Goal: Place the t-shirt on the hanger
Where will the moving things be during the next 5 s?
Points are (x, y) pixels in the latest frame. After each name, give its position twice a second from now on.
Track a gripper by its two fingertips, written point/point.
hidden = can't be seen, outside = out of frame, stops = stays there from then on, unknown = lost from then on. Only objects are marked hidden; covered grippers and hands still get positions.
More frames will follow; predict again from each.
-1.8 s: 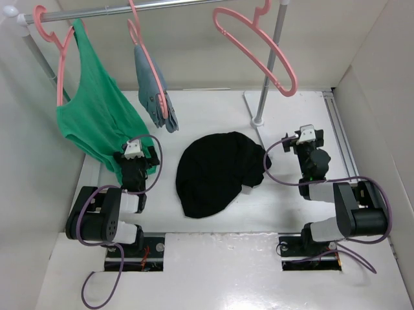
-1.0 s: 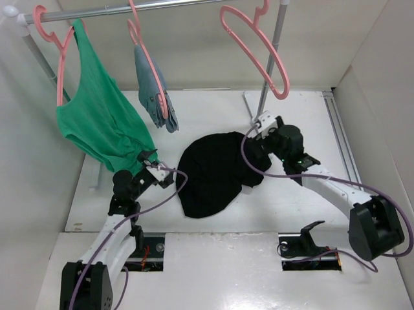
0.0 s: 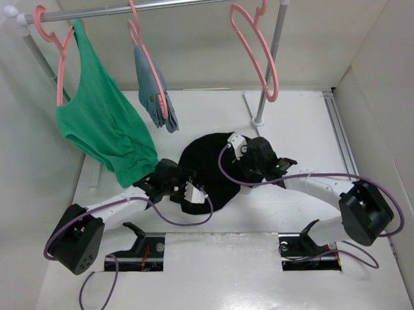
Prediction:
pink plastic hanger: (256, 45) (255, 45) (254, 45) (254, 45) (254, 44) (255, 43) (251, 43) (241, 45) (243, 94) (253, 140) (254, 172)
robot's left gripper: (190, 174)/(188, 191) (194, 166)/(199, 186) (183, 163)/(189, 173) (179, 172)/(182, 179) (180, 175)/(181, 176) (181, 173)/(182, 174) (181, 173)/(182, 174) (182, 170)/(183, 173) (180, 164)/(183, 169) (183, 168)/(184, 170) (192, 150)/(193, 151)
robot's right gripper: (238, 165)/(238, 165) (262, 154)/(279, 145) (236, 161)/(248, 137) (216, 98)/(234, 66) (246, 36)/(273, 24) (255, 37)/(260, 35) (257, 37)/(257, 37) (248, 40)/(249, 40) (246, 90)/(247, 90) (259, 140)/(260, 140) (269, 175)/(269, 174)

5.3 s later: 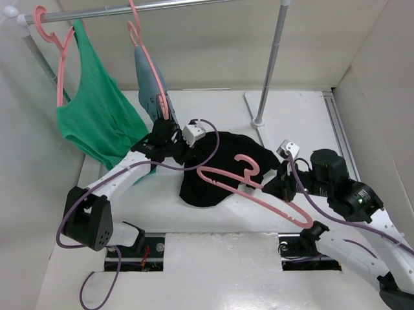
black t-shirt: (222, 165) (219, 163) (215, 162) (210, 166) (204, 170) (203, 172) (203, 172) (204, 172) (206, 170) stops
pink plastic hanger: (254, 191) (241, 182) (231, 173) (228, 174) (223, 175) (223, 175) (223, 175) (223, 175) (223, 171) (217, 171) (219, 169)
robot's left gripper: (193, 154)/(194, 155) (197, 149)/(197, 150) (208, 146)/(208, 147) (215, 143)/(215, 145) (202, 131)/(206, 142) (181, 167)/(183, 185) (177, 173)/(180, 182) (178, 174)/(179, 176) (181, 164)/(181, 166) (195, 165)/(195, 166) (197, 160)/(197, 161)
robot's right gripper: (262, 188)/(262, 187) (243, 178)/(243, 178) (237, 173)/(237, 173) (229, 172)/(229, 172) (230, 176)/(230, 175) (231, 174)/(231, 174) (231, 174)/(231, 174) (232, 174)/(232, 174) (235, 172)/(235, 172) (221, 175)/(222, 170) (220, 175)/(221, 174)

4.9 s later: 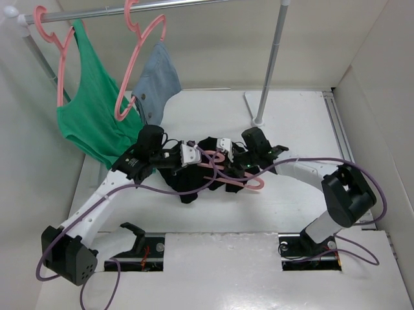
black t-shirt: (207, 169) (205, 166) (208, 162) (204, 165) (195, 178) (196, 187) (195, 190) (193, 188) (192, 186) (202, 184) (201, 188)
pink plastic hanger: (218, 169) (227, 166) (243, 156) (247, 156) (240, 161) (235, 165) (229, 170) (228, 168) (224, 170) (206, 197) (204, 200)
robot's left gripper: (198, 160)/(198, 162) (197, 140)/(197, 141) (201, 125)/(201, 126) (206, 103)/(206, 105) (221, 123)/(221, 124) (219, 130)/(219, 147) (211, 135)/(209, 162) (203, 158)/(199, 180) (197, 165)/(196, 167) (184, 183)/(183, 185) (181, 188)/(180, 190)
robot's right gripper: (220, 175)/(220, 174) (229, 167)/(229, 166) (246, 156)/(246, 155) (258, 154)/(258, 153) (235, 160)/(235, 159) (227, 169)/(227, 168) (225, 172)/(225, 171) (225, 167)/(224, 166) (226, 175)/(223, 159) (224, 163)/(226, 137) (208, 189)/(210, 178)

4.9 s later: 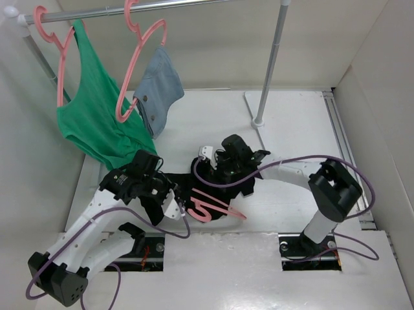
black t-shirt: (201, 189) (204, 183) (213, 174) (220, 165) (225, 160) (223, 161) (217, 168) (225, 166) (238, 160) (261, 153) (260, 149)
pink plastic hanger: (202, 203) (213, 184) (217, 153) (221, 143) (219, 142) (218, 149) (221, 158) (234, 150) (251, 137) (258, 126) (262, 121)
robot's left gripper: (181, 189)/(180, 191) (185, 177)/(184, 179) (188, 156)/(188, 158) (188, 144)/(189, 146) (180, 143)/(181, 145) (188, 153)/(188, 155) (193, 165)/(193, 167) (194, 162)/(194, 164) (184, 139)/(185, 146) (185, 131)/(191, 153) (183, 122)/(191, 140)
robot's right gripper: (208, 190)/(210, 174) (233, 168)/(233, 168) (262, 153)/(262, 153) (272, 144)/(272, 144) (263, 137)/(263, 137) (256, 143)/(261, 130) (235, 163)/(234, 137) (217, 157)/(217, 150) (252, 139)/(252, 137) (261, 129)/(261, 127) (264, 122)/(264, 120)

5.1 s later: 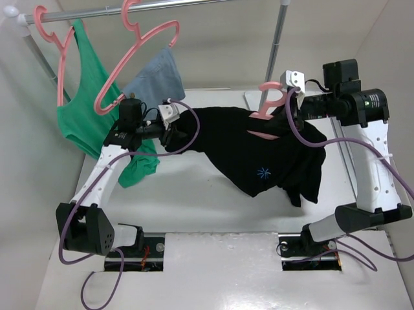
black t-shirt: (260, 149) (266, 138) (272, 124) (267, 95) (245, 73) (237, 65) (239, 74) (247, 82) (248, 82) (255, 87) (268, 106)
pink plastic hanger: (263, 120) (275, 108) (279, 88) (273, 49) (254, 27) (248, 21) (247, 29) (252, 36) (253, 37) (258, 41) (265, 44)
robot's left gripper: (186, 131)/(188, 133) (180, 129)/(180, 130) (175, 122)/(180, 131) (175, 124)/(185, 146) (174, 128)/(184, 150) (172, 129)/(183, 151) (172, 134)/(183, 156) stops
robot's right gripper: (264, 122)/(264, 121) (283, 107)/(284, 106) (285, 97)/(286, 96) (275, 50)/(276, 49) (253, 28)/(255, 28) (246, 25)/(248, 24) (241, 49)/(266, 35) (281, 87)/(309, 71) (279, 107)/(281, 106) (273, 107)/(273, 107) (284, 100)/(285, 98)

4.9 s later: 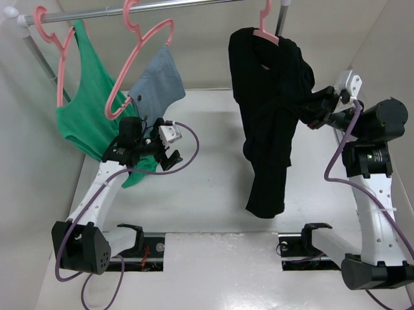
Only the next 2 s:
black t-shirt: (270, 108) (253, 87) (245, 79) stops
pink plastic hanger: (266, 45) (257, 38) (252, 35) stops
robot's left gripper: (173, 137)/(183, 159) (173, 138)/(183, 160) (170, 138)/(182, 159) (156, 144)/(175, 156) (154, 147)/(174, 157)
robot's right gripper: (283, 100)/(284, 98) (286, 111)/(291, 105) (294, 122)/(316, 114) (323, 156)/(347, 168) (327, 155)/(349, 170)

